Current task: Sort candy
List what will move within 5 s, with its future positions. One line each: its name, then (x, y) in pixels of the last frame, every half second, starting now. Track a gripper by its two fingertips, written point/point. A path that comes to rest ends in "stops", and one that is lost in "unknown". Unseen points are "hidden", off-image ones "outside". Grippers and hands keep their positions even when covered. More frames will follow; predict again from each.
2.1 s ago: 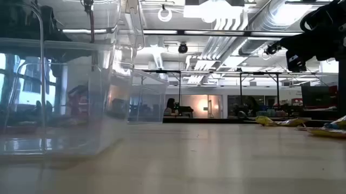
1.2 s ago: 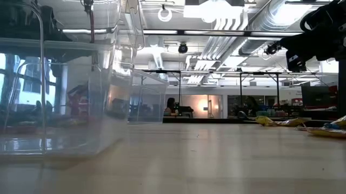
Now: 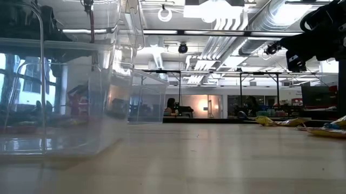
yellow candy packet: (328, 133) (328, 133) (328, 133) (328, 133) (328, 133) (328, 133) (328, 133) (328, 133) (328, 133) (324, 131) (308, 126)
robot's right gripper: (280, 44)/(280, 45) (280, 45)/(280, 45) (280, 45)/(280, 45) (280, 45)/(280, 45) (280, 45)/(280, 45) (278, 45)/(278, 45) outside outside (279, 48)/(280, 51) (319, 106)/(326, 107) (323, 141)/(328, 135)

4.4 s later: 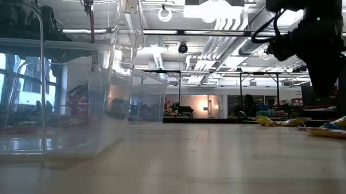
yellow candy packet: (328, 133) (311, 127) (294, 121) (296, 41) hidden hidden (298, 86) (242, 93) (221, 101) (223, 96) (219, 107)
clear plastic bin: hidden hidden hidden hidden hidden hidden (320, 82) (277, 81) (240, 84) (225, 91) (221, 93)
blue lollipop: hidden hidden hidden hidden hidden hidden (290, 141) (253, 143) stops
robot's right gripper: (319, 95)/(324, 99) (322, 136)/(328, 131) (295, 130)/(295, 129) (255, 47)/(255, 47) outside outside (288, 86)/(288, 86) (233, 89)/(233, 89) (202, 93)/(202, 93) (214, 92)/(214, 92) (225, 89)/(225, 90)

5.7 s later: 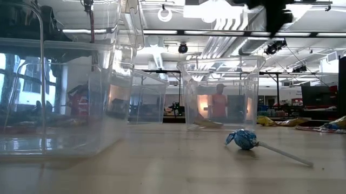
yellow candy packet: (340, 123) (340, 123) (339, 123) (326, 112) (266, 66) (229, 91) (227, 120) stops
yellow candy packet: (265, 121) (265, 121) (265, 121) (265, 121) (265, 121) (265, 121) (265, 121) (265, 121) (265, 121) (259, 105) (247, 80)
clear plastic bin: (221, 93) (221, 93) (222, 92) (218, 92) (214, 93) stops
robot's right gripper: (270, 34)/(274, 40) (317, 96)/(327, 93) (327, 126)/(336, 120) (314, 123)/(315, 123) (259, 63)/(259, 63) (220, 57)/(221, 57) (229, 48)/(236, 51) (261, 75)/(271, 73) (274, 110)/(285, 110) (262, 117)/(272, 118) (270, 117)/(271, 117)

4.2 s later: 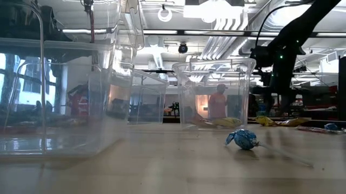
yellow candy packet: (265, 121) (254, 95) (243, 69) (228, 49) (228, 115) (227, 119) stops
yellow candy packet: (293, 122) (293, 122) (293, 122) (293, 122) (293, 122) (293, 122) (292, 122) (281, 108) (258, 71) (238, 60) (223, 87)
robot's right gripper: (268, 115)/(278, 115) (264, 122)/(273, 122) (266, 95)/(266, 95) (227, 49)/(227, 49) (221, 42)/(226, 50) (269, 58)/(281, 56) (284, 113)/(298, 110) (285, 130)/(292, 128) (275, 97)/(275, 97) (234, 44)/(234, 44) (219, 53)/(221, 56)

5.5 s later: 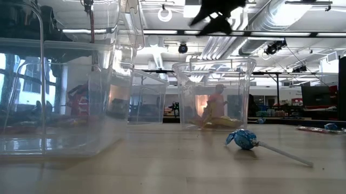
yellow candy packet: (203, 123) (218, 123) (234, 123) (243, 123) (243, 123) (243, 123) (243, 123) (237, 122) (219, 122) stops
yellow candy packet: (227, 122) (241, 122) (255, 122) (263, 122) (263, 122) (263, 122) (263, 122) (256, 122) (243, 123) stops
yellow candy packet: (227, 121) (241, 121) (255, 121) (264, 121) (264, 121) (264, 121) (264, 121) (257, 121) (245, 121) stops
yellow candy packet: (208, 114) (225, 114) (242, 115) (252, 115) (252, 115) (252, 115) (252, 115) (246, 115) (238, 115) stops
clear plastic bin: (214, 93) (230, 95) (246, 96) (255, 97) (255, 97) (255, 97) (255, 97) (249, 96) (237, 96) stops
robot's right gripper: (188, 27)/(194, 36) (160, 49)/(161, 50) (196, 75)/(196, 75) (201, 48)/(201, 48) (263, 61)/(263, 61) (264, 54)/(264, 54) (270, 90)/(270, 90) (262, 90)/(262, 90) (254, 90)/(254, 90) (250, 110)/(250, 110) (251, 116)/(258, 117)

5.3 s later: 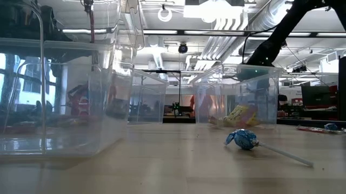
blue lollipop: hidden hidden hidden hidden hidden hidden (201, 58) (159, 63) (150, 85) (140, 107) (135, 121)
robot's right gripper: (254, 118)/(265, 118) (255, 120)/(265, 120) (255, 116)/(263, 116) (254, 123)/(262, 123) (256, 123)/(259, 123) (253, 97)/(255, 97) (199, 51)/(199, 51) (155, 54)/(155, 54) (141, 54)/(146, 61) (193, 43)/(199, 51) (252, 43)/(265, 44)

